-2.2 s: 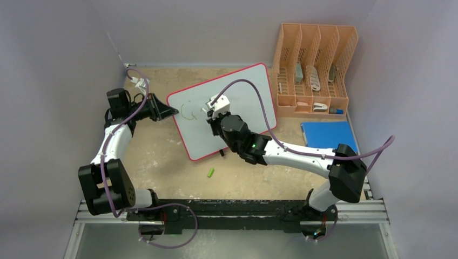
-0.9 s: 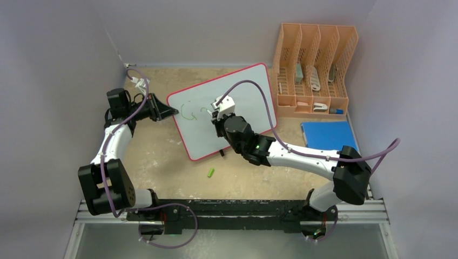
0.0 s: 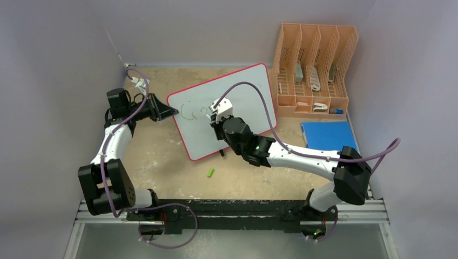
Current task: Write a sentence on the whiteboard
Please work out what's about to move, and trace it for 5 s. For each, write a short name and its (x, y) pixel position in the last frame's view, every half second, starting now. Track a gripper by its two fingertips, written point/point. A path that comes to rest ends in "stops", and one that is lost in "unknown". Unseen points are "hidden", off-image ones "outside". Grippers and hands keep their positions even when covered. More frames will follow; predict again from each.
white marker pen: (213, 119) (213, 119) (210, 119) (208, 118) (208, 117) (210, 114) (217, 108) (219, 111) stops
robot's right gripper: (213, 119)/(215, 118) (212, 119)/(214, 118) (209, 118)/(211, 117) (207, 117)/(209, 116) (208, 116)/(210, 115) (209, 113)/(211, 112) (218, 108)/(220, 107) (219, 110)/(221, 109) stops

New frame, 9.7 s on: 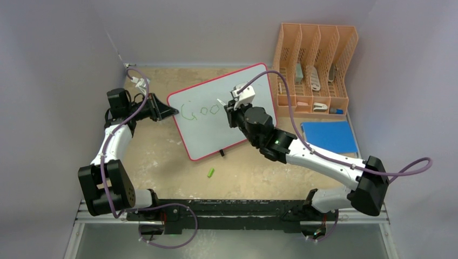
white marker pen: (225, 106) (235, 108) (234, 109) (233, 111) (232, 111) (230, 109) (229, 107) (228, 108) (227, 110) (227, 111) (229, 114)
robot's right gripper: (226, 105)/(228, 104) (235, 107)/(237, 106) (234, 108)/(235, 107) (233, 109)/(234, 108) (232, 109)/(233, 108) (230, 107)/(232, 106) (230, 106)/(232, 105) (228, 106)/(229, 105) (227, 107)/(229, 107) (228, 109)/(229, 108) (229, 111)/(231, 110)

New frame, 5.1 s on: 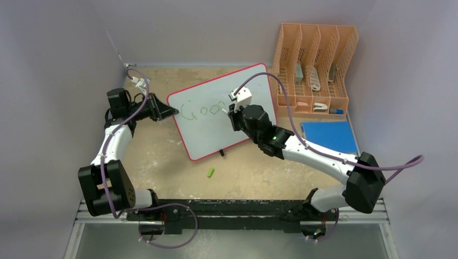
white marker pen: (230, 114) (230, 115) (232, 114) (230, 108) (227, 99) (226, 100) (228, 102) (230, 107) (231, 110) stops
robot's right gripper: (230, 112)/(231, 111) (230, 113)/(232, 112) (232, 111)/(233, 110) (230, 106)/(232, 105) (227, 97)/(229, 97) (226, 98)/(228, 97) (228, 101)/(230, 101) (229, 104)/(231, 103) (231, 107)/(233, 106) stops

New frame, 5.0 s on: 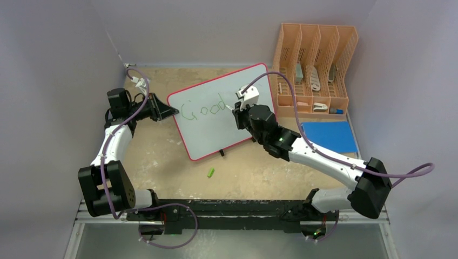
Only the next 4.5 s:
white marker pen: (234, 111) (237, 113) (244, 110) (245, 107) (243, 106) (241, 103) (240, 103) (241, 104) (243, 107) (244, 109)
robot's right gripper: (234, 109)/(236, 108) (237, 111)/(239, 111) (244, 107)/(246, 106) (245, 105)/(247, 104) (244, 104)/(245, 103) (242, 101)/(244, 100) (241, 101)/(243, 100) (242, 103)/(244, 102) stops

